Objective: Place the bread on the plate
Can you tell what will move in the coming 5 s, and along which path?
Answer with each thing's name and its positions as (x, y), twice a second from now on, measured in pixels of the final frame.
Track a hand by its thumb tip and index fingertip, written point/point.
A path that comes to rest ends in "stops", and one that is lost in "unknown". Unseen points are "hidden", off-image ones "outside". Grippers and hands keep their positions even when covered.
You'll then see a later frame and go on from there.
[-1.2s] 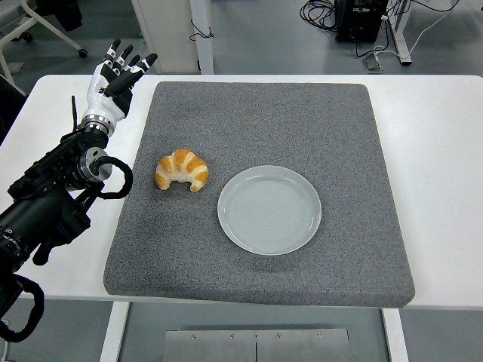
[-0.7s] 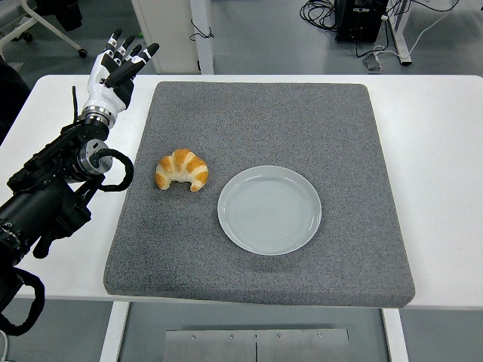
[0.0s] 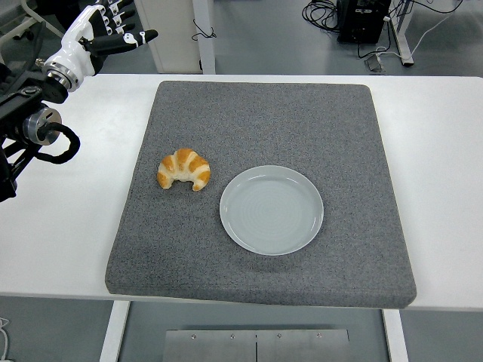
croissant: (182, 169) (182, 169) (182, 169) (182, 169) (182, 169) (182, 169) (182, 169) (182, 169) (183, 166) (177, 136) (165, 80)
left robot hand: (156, 33)/(134, 2) (164, 60)/(148, 6) (173, 111)/(180, 36) (171, 157)/(196, 87) (170, 175)/(197, 109) (172, 189)/(197, 125) (179, 192)/(202, 130) (186, 188)/(206, 140) (192, 181)/(209, 150) (187, 151)/(202, 126) (174, 96)/(190, 67)

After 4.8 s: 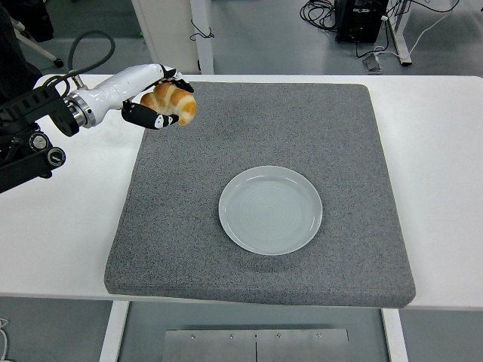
croissant: (169, 103) (170, 57) (222, 54) (275, 102) (274, 156) (270, 190) (267, 199) (267, 206) (270, 209) stops
left robot hand: (178, 118)/(193, 91) (179, 74)/(196, 43) (229, 74)/(253, 39) (279, 121)/(310, 89) (277, 172)/(309, 148) (272, 204)/(303, 183) (270, 213)/(299, 193) (271, 220)/(300, 197) (274, 224)/(311, 179) (276, 218)/(314, 158) (276, 193)/(302, 123)

